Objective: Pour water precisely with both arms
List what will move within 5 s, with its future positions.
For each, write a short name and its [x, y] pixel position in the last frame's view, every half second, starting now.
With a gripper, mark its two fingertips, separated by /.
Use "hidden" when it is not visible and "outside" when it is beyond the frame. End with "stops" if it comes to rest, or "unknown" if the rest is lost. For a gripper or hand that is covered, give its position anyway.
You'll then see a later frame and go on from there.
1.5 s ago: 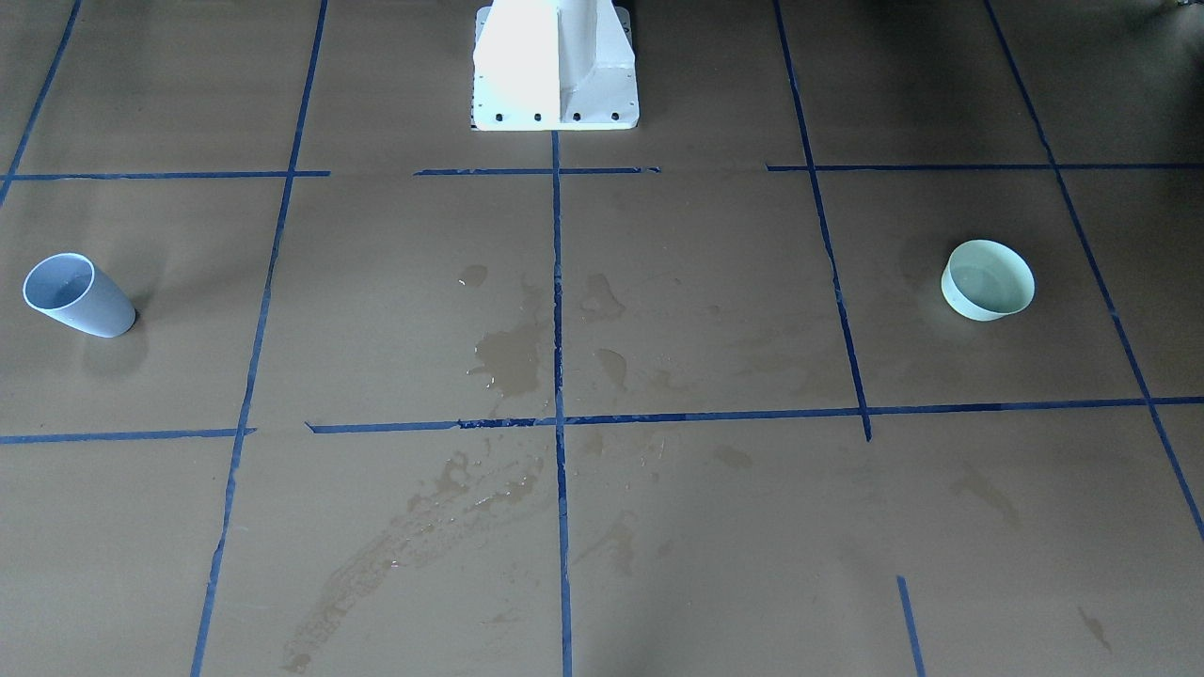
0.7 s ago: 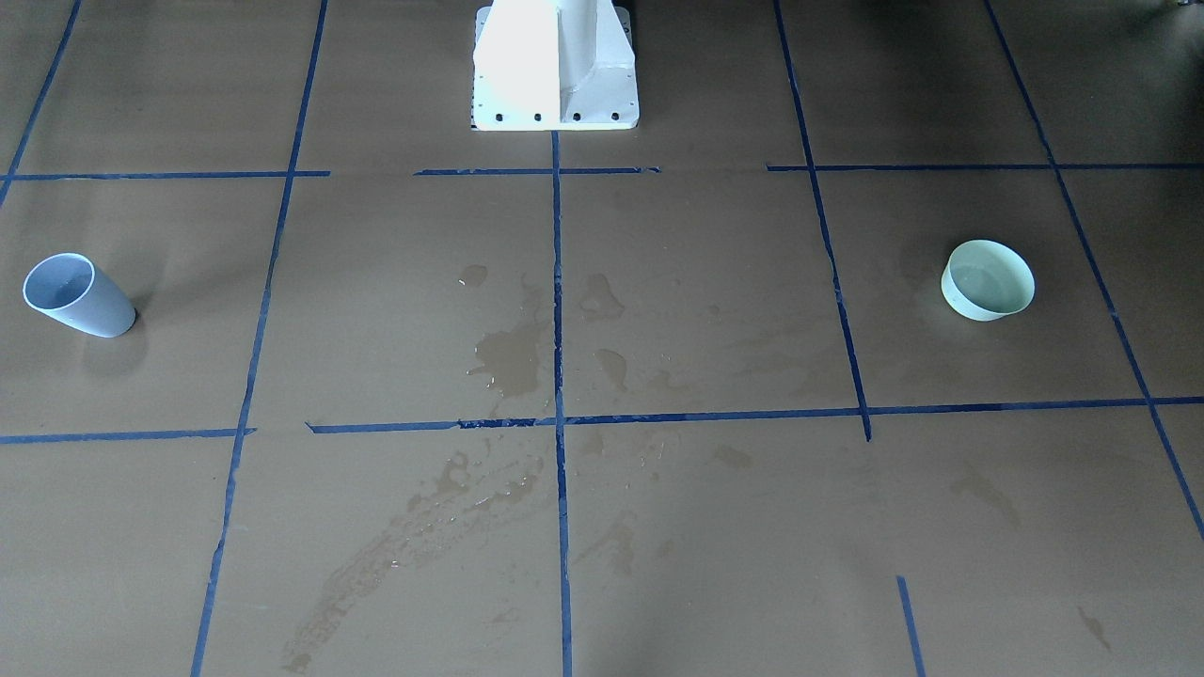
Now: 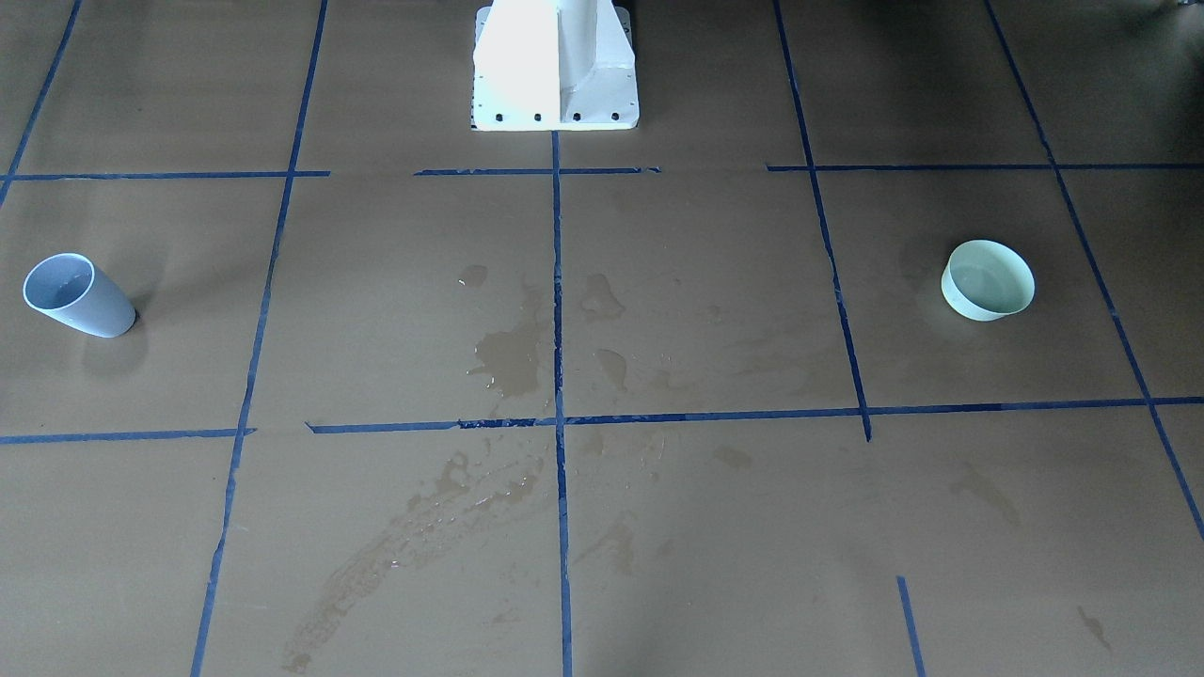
pale green bowl: [988, 280] [988, 280] [988, 280] [986, 280] [984, 280] [919, 288] [855, 296] [723, 307] [605, 314] [581, 315] [557, 316]
robot's left gripper: outside [1197, 273]/[1129, 258] [1098, 280]/[1036, 279] [1060, 285]/[1006, 284] [1018, 286]/[1007, 285] [970, 281]/[969, 281] [910, 304]/[908, 303] [754, 313]/[752, 313] [628, 319]/[626, 319] [601, 317]/[597, 317] [598, 319]/[581, 318]

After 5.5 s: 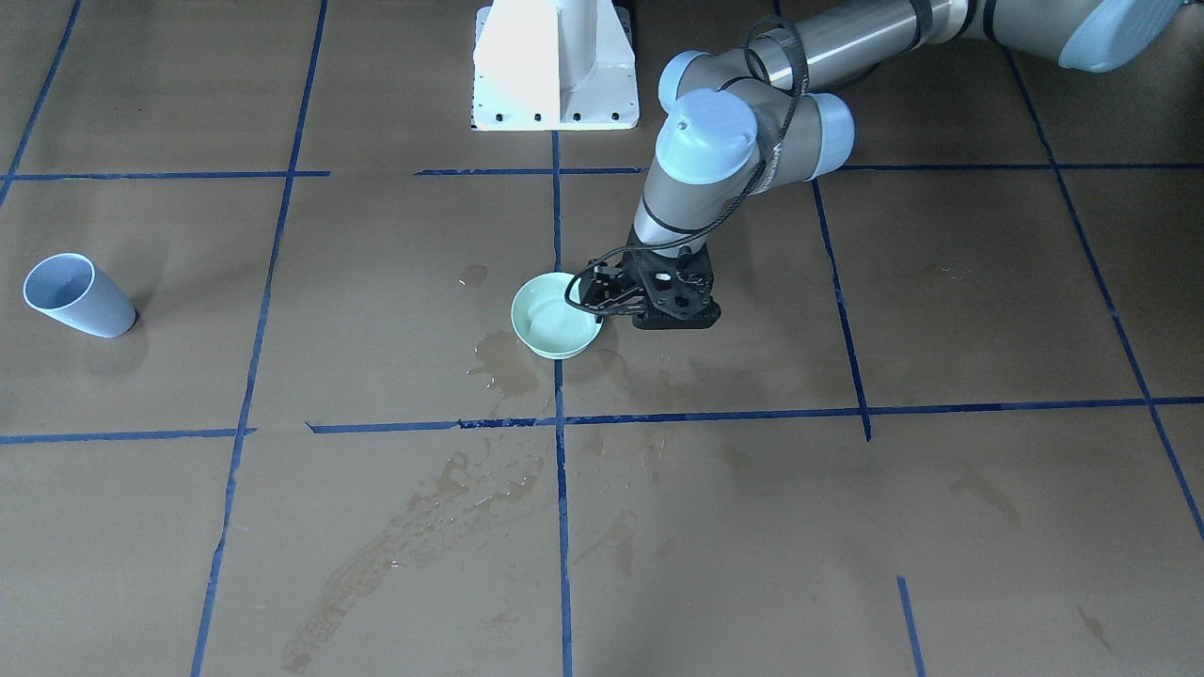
robot's left gripper: [659, 320]/[596, 320] [773, 301]/[702, 297] [808, 296]/[737, 289] stops
robot's right gripper: outside outside outside [62, 210]/outside [104, 226]/[29, 235] [105, 248]/[33, 256] [119, 268]/[47, 276] [127, 283]/[55, 291] [128, 294]/[56, 300] [139, 301]/[66, 307] [140, 302]/[68, 310]

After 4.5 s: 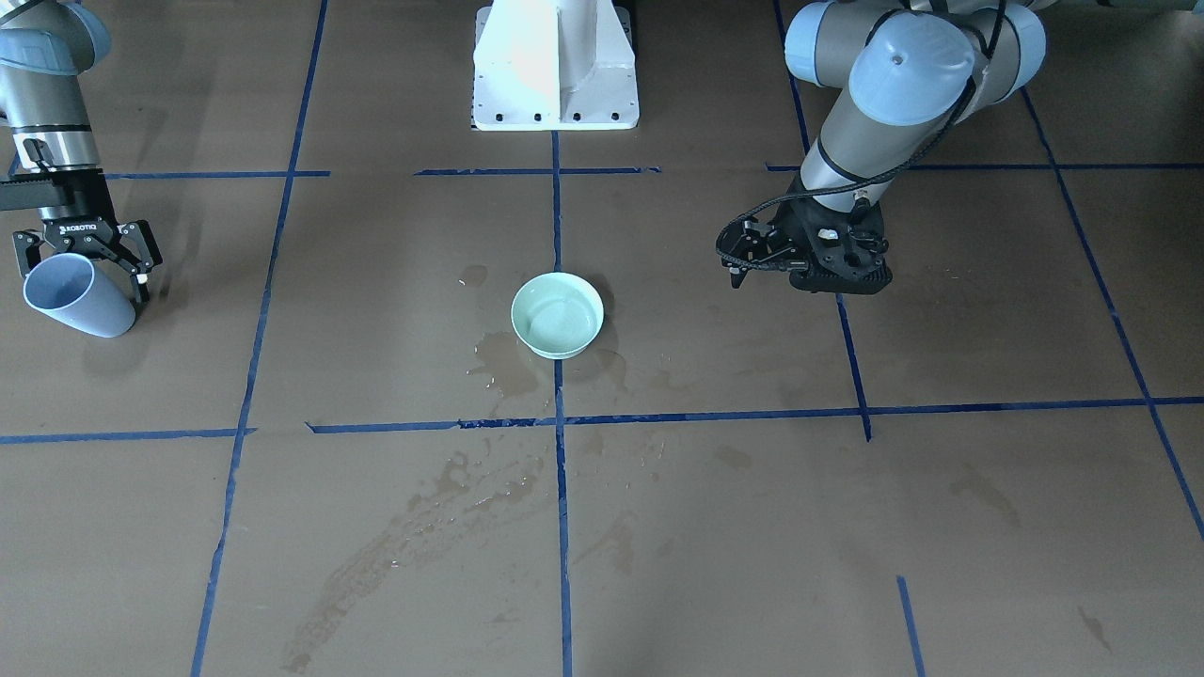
light blue cup: [79, 295] [80, 296] [80, 297] [81, 296] [81, 293] [81, 291] [136, 301] [218, 319] [301, 337] [408, 323] [439, 305]
robot's right gripper: [139, 301]/[66, 307] [140, 302]/[68, 310] [137, 304]/[65, 310] [133, 305]/[60, 311] [122, 312]/[63, 317] [127, 305]/[64, 312] [164, 308]/[96, 319] [254, 329]/[187, 341] [340, 349]/[275, 361] [430, 339]/[371, 345] [454, 320]/[404, 319]

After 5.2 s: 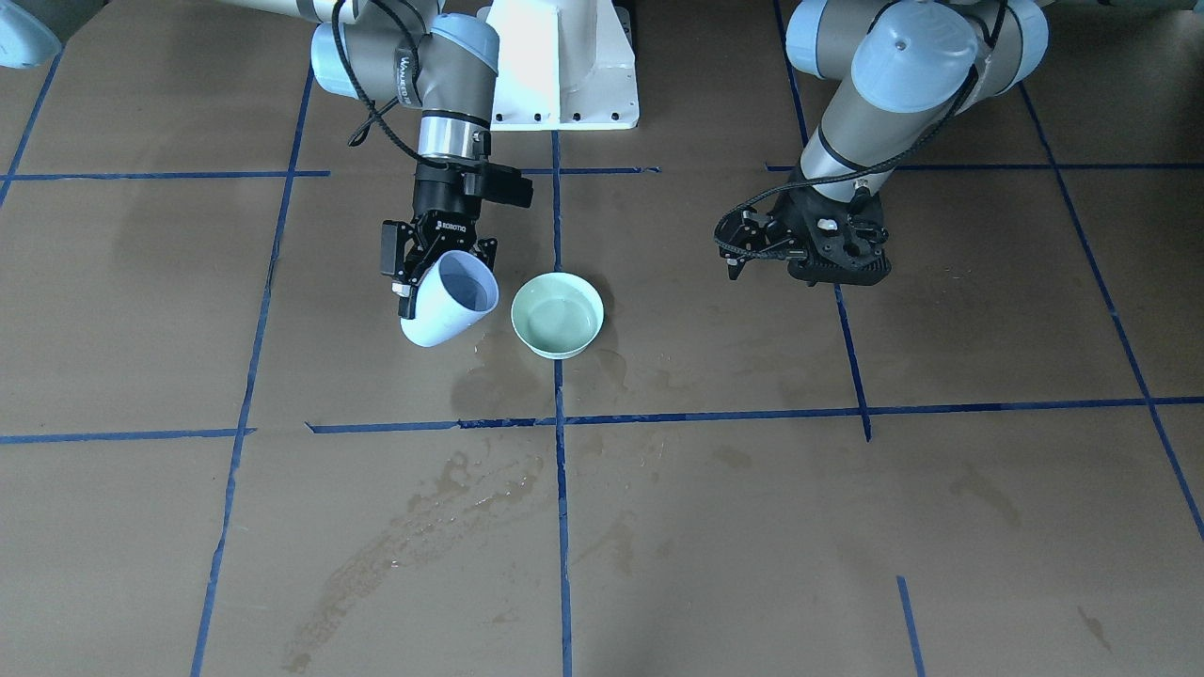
light blue cup: [450, 299] [469, 304] [482, 306] [483, 305] [484, 305] [485, 304] [487, 303] [486, 290] [467, 279] [414, 269] [286, 295]
robot's right gripper: [457, 317]/[410, 314] [481, 321]/[445, 314] [473, 322]/[448, 314] [472, 322]/[451, 313] [473, 321]/[452, 312] [474, 320]/[452, 312] [478, 319]/[455, 310] [485, 309]/[456, 300] [484, 300]/[437, 294] [437, 289]/[373, 286] [352, 318]/[283, 318]

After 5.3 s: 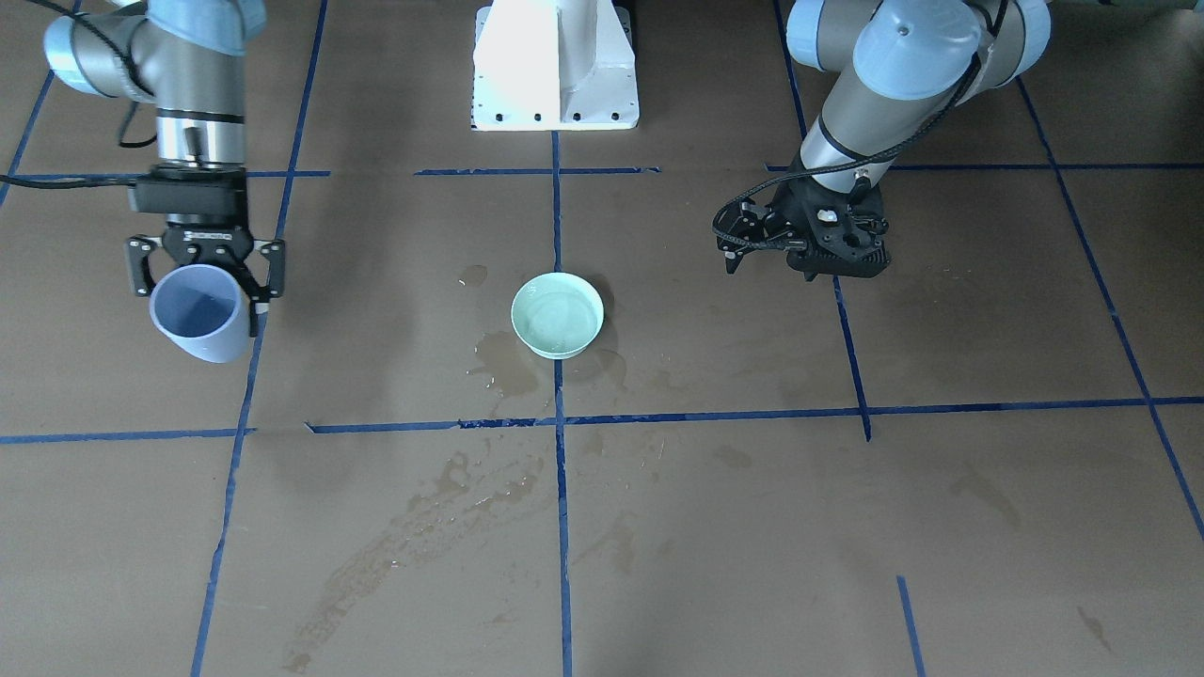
light blue cup: [201, 312] [153, 323] [104, 333] [70, 341] [64, 343] [63, 343] [68, 340] stops
robot's right gripper: [257, 329]/[186, 329] [180, 341]/[111, 344] [147, 352]/[79, 356] [121, 355]/[56, 360] [117, 356]/[52, 361] [113, 356]/[50, 362] [120, 352]/[59, 360] [121, 350]/[57, 359] [121, 339]/[45, 350] [132, 319]/[59, 334] [117, 281]/[46, 301]

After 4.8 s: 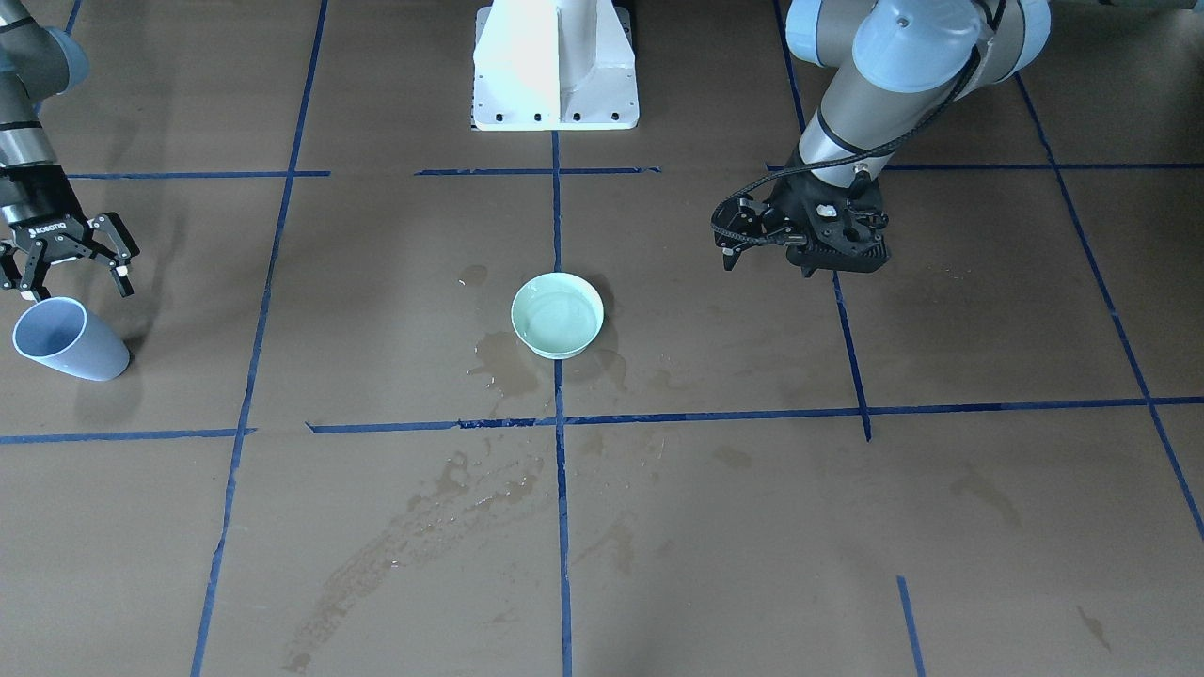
pale green bowl: [557, 316] [557, 316] [557, 316] [557, 316] [557, 316] [557, 316] [557, 316] [554, 314] [550, 313] [582, 311] [630, 308]
robot's left gripper: [797, 274]/[726, 267] [797, 274]/[725, 267] [793, 273]/[722, 267] [778, 267]/[708, 262] [752, 262]/[682, 258] [701, 263]/[632, 264] [649, 293]/[585, 299] [622, 300]/[564, 308] [593, 306]/[575, 309] [590, 311]/[589, 312] [664, 307]/[662, 307]
robot's right gripper: [126, 295]/[54, 313] [87, 263]/[16, 283] outside outside outside outside outside stops

